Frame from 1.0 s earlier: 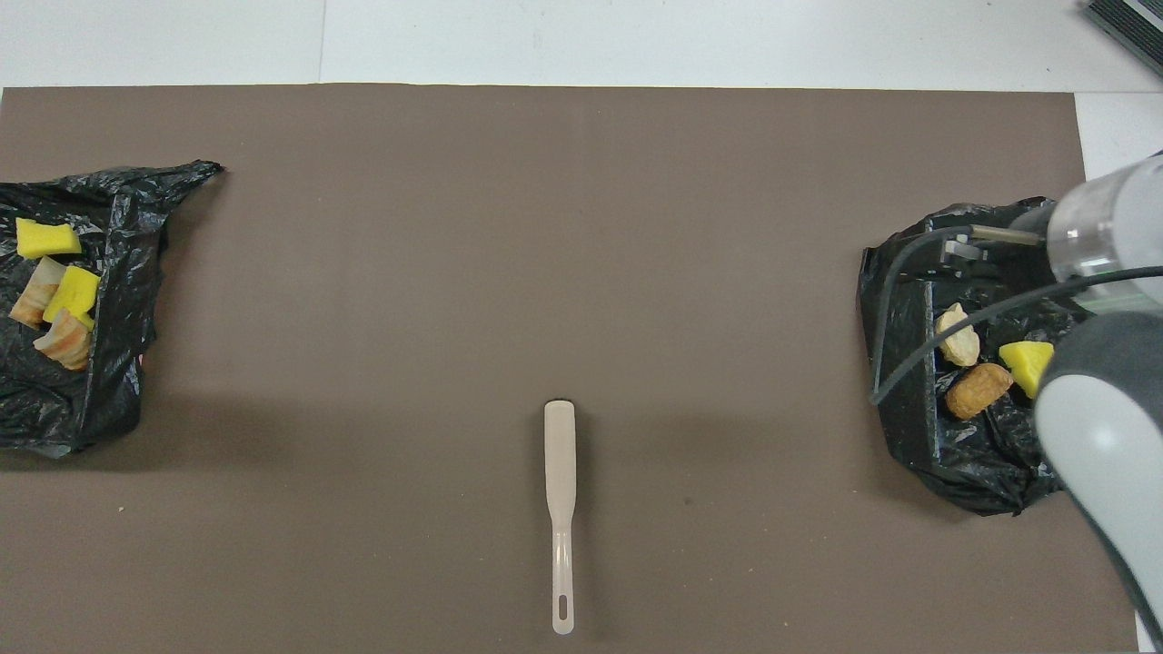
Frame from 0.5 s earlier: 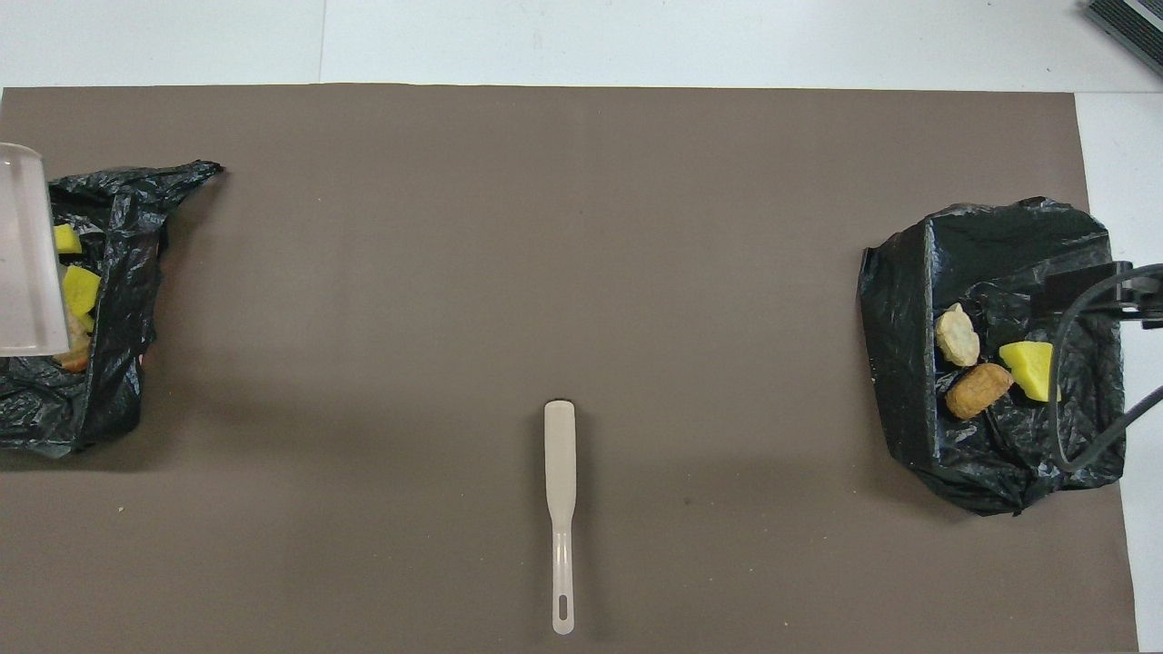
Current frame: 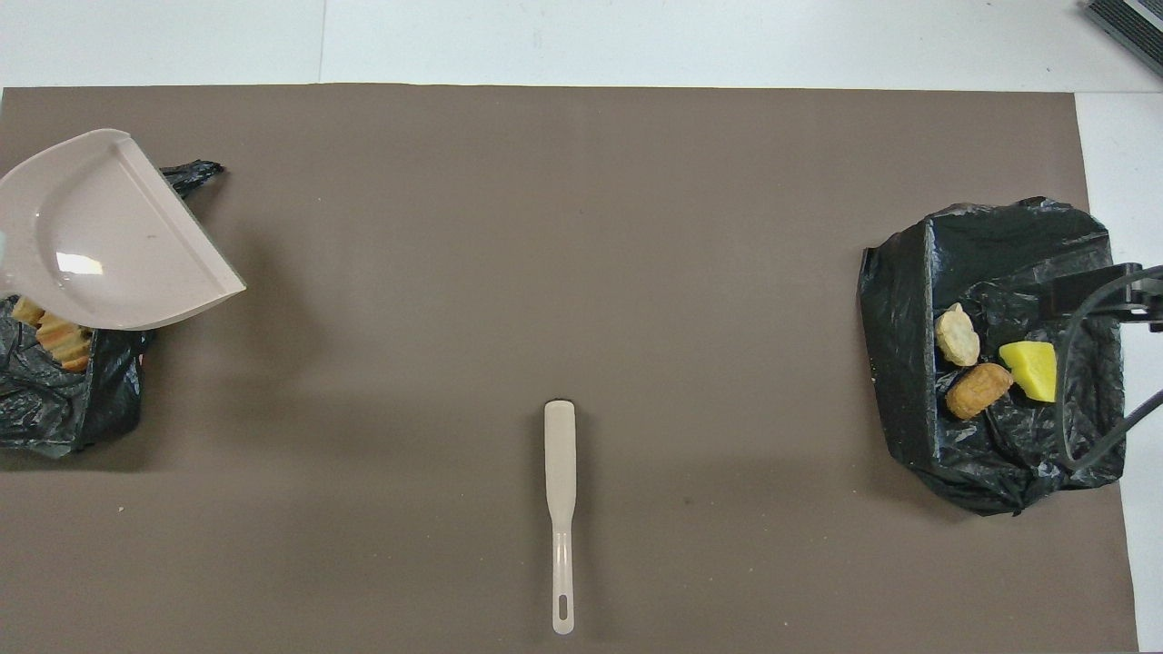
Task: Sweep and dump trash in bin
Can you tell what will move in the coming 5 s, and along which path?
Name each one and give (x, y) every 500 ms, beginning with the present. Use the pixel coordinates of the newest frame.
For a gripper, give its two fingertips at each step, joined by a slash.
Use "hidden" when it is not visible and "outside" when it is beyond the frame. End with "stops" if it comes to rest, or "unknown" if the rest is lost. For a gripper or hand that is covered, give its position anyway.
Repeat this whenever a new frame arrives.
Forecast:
beige dustpan: (95, 242) (259, 251) (443, 270) (527, 254) (547, 242) stops
robot's left gripper: outside (202, 338)/(178, 326) (418, 352)/(394, 346) (531, 327)/(508, 326) (560, 321)/(537, 322) (550, 280)/(480, 286) (431, 235)/(352, 237) (219, 234)/(127, 229) (64, 255)/outside (97, 285)/outside (81, 302)/outside
robot's right gripper: (1150, 318)/(1045, 308) (1144, 318)/(1040, 309) (1149, 319)/(1046, 309) (1147, 319)/(1044, 309) (1138, 327)/(1035, 319) (1137, 337)/(1035, 328) (1151, 352)/(1047, 345) stops

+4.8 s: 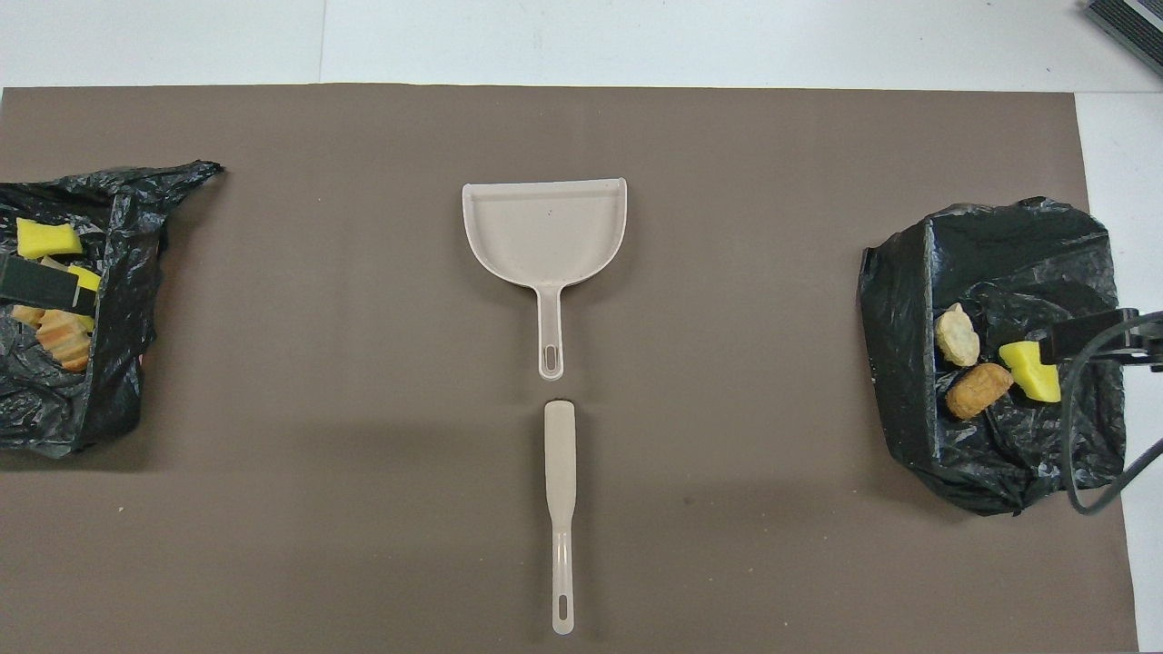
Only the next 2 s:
robot's left gripper: (80, 301)/outside (82, 308)/outside (92, 338)/outside (93, 341)/outside (102, 350)/(3, 338)

